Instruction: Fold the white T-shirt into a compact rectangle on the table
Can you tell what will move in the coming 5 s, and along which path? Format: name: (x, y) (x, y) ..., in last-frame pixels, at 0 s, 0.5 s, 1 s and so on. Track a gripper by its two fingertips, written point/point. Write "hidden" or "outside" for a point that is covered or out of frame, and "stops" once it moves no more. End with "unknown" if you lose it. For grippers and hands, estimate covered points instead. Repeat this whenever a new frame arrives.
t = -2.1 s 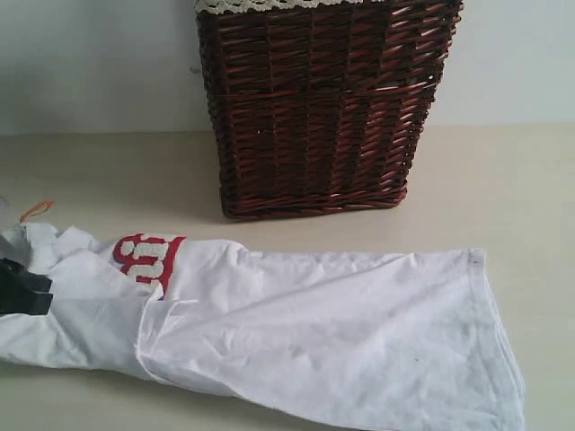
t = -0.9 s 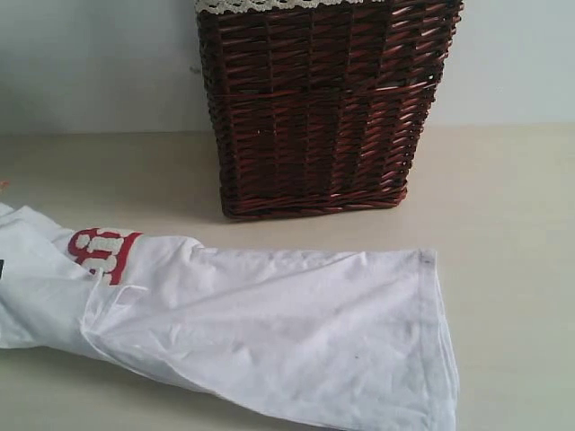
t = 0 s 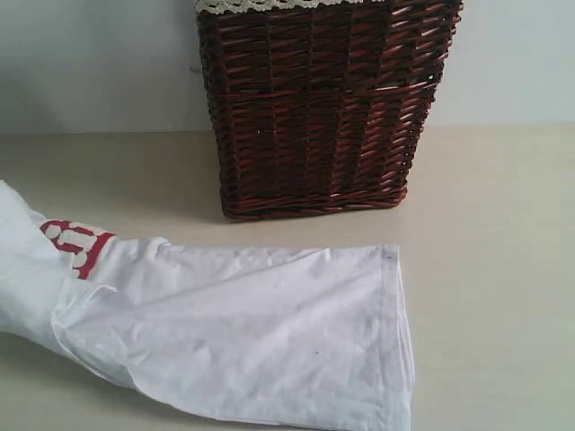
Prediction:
white T-shirt with red lettering: (190, 316) (180, 314) (142, 317) (128, 305) (128, 307) (125, 319) (131, 282) (140, 278) (135, 294) (144, 294) (176, 300)
robot's left gripper: outside outside outside outside outside outside outside (31, 96)/(37, 95) outside (23, 141)/(31, 145) (150, 204)/(155, 208)

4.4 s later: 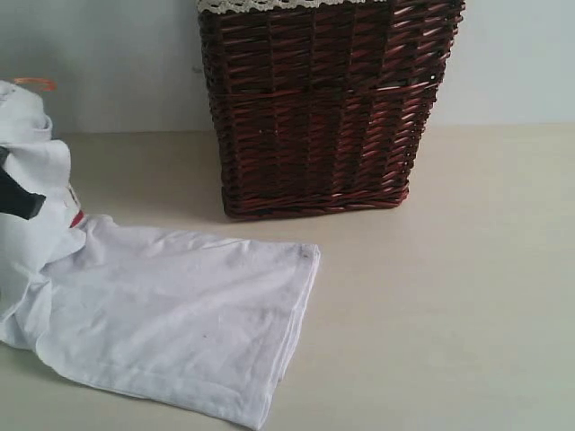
white T-shirt with red lettering: (137, 293) (170, 299) (202, 305) (234, 322) (253, 342) (255, 343) stops
robot's left gripper: outside/(3, 152) (135, 187)/(141, 192) (206, 247)/(211, 253) (249, 218)/(253, 224) (291, 325)/(295, 332) (291, 330)/(309, 375) (250, 229)/(277, 272) (265, 238)/(277, 257) (254, 375)/(254, 376) (251, 324)/(252, 325) outside

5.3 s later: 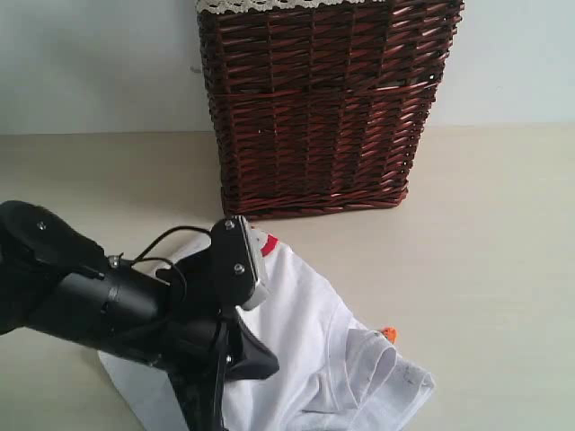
white T-shirt with red lettering: (257, 345) (262, 341) (267, 338) (267, 338) (261, 342) (247, 352) (232, 362) stops
robot's left gripper: (272, 375)/(272, 376) (261, 397)/(261, 398) (281, 246)/(282, 246) (223, 314)/(223, 315) (206, 261)/(206, 262) (141, 342)/(141, 342) (169, 318)/(169, 318) (231, 428)/(231, 429) outside (271, 417)/(271, 418) outside

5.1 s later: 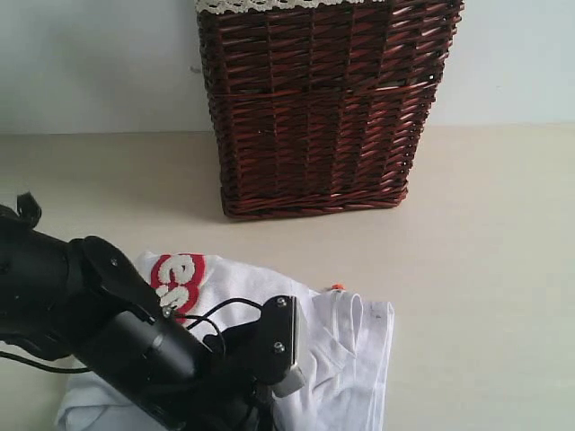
white T-shirt with red lettering: (229, 364) (229, 364) (238, 345) (246, 326) (252, 315) stops
robot's left gripper: outside (220, 289)/(221, 290) (229, 346)/(229, 347) (244, 280)/(244, 280) (275, 256)/(275, 257) (268, 399)/(268, 400) (241, 188)/(242, 189) (120, 276)/(120, 276) outside outside outside

